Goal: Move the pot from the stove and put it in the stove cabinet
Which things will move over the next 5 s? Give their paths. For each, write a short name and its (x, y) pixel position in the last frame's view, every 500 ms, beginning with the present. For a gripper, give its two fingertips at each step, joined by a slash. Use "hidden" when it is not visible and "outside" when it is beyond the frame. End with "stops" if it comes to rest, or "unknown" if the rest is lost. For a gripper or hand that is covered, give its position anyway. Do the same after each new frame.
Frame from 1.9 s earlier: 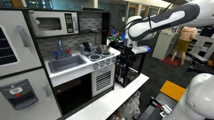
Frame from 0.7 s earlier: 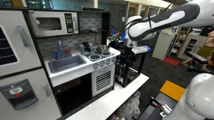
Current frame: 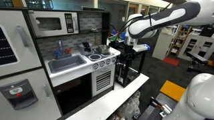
gripper: (130, 65)/(122, 67) (126, 64)/(122, 67) (121, 68)/(121, 75) (117, 71)/(119, 80) (111, 67)/(113, 76) (112, 68)/(113, 77) (112, 68)/(113, 77) (110, 69)/(112, 78) (107, 69)/(109, 78) stops

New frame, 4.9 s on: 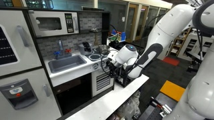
grey cabinet door with slatted window: (103, 80) (103, 80) (103, 80) (103, 80) (104, 82) (105, 83) stops
gripper: (105, 68)/(108, 77) (106, 69)/(110, 77) (104, 70)/(108, 78) (104, 70)/(108, 78) (105, 72)/(109, 80) (107, 73)/(112, 81) (104, 67)/(108, 76) (100, 71)/(105, 81) (98, 79)/(104, 89) (93, 76)/(100, 85) (88, 76)/(96, 84)

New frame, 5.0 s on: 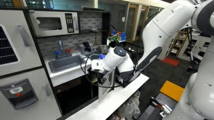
grey cabinet door with slatted window: (106, 84) (106, 84) (106, 84) (106, 84) (106, 84) (106, 84) (106, 84) (107, 84) (108, 85) (110, 86) (114, 86)
gripper: (88, 76)/(96, 84) (86, 72)/(94, 79) (86, 75)/(94, 82) (87, 77)/(96, 83) (91, 77)/(99, 83) (93, 78)/(101, 83) (96, 79)/(104, 84) (98, 79)/(107, 84) (102, 80)/(111, 84) (106, 80)/(115, 85) (114, 79)/(123, 83)

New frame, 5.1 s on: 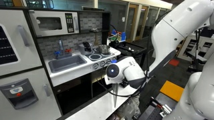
grey cabinet door with slatted window: (115, 86) (119, 86) (123, 84) (125, 82) stops
gripper: (115, 78)/(125, 83) (121, 77)/(130, 81) (127, 76)/(136, 81) (131, 75)/(140, 79) (128, 76)/(137, 81) (118, 75)/(126, 81) (111, 66)/(118, 73) (109, 53)/(114, 61) (107, 46)/(111, 53) (106, 45)/(110, 53) (105, 45)/(110, 52)

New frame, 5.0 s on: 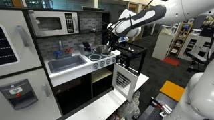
small steel pot: (104, 49) (104, 49) (104, 49) (104, 49) (104, 49) (104, 49) (104, 49) (103, 49) (103, 49) (102, 46) (103, 45)
gripper: (105, 45)/(110, 52) (105, 42)/(111, 48) (106, 43)/(112, 48) (106, 46)/(112, 51) (106, 47)/(112, 52) (106, 48)/(112, 53) (106, 49)/(112, 54) (107, 51)/(110, 54) (107, 52)/(108, 52) (107, 50)/(107, 50) (109, 48)/(109, 48)

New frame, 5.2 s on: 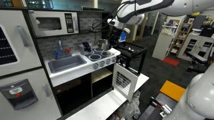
small steel pot: (104, 44) (104, 50) (106, 63) (109, 74) (112, 80) (111, 80) (111, 79) (110, 78) (107, 79) (105, 79) (104, 80)
gripper: (110, 48)/(110, 48) (110, 53)/(111, 53) (112, 66)/(113, 66) (115, 78)/(115, 78) (118, 84)/(118, 84) (116, 84)/(116, 84) (115, 83)/(116, 84) (114, 82)/(115, 83) (112, 82)/(113, 83) (110, 83)/(110, 83) (108, 84)/(109, 84)

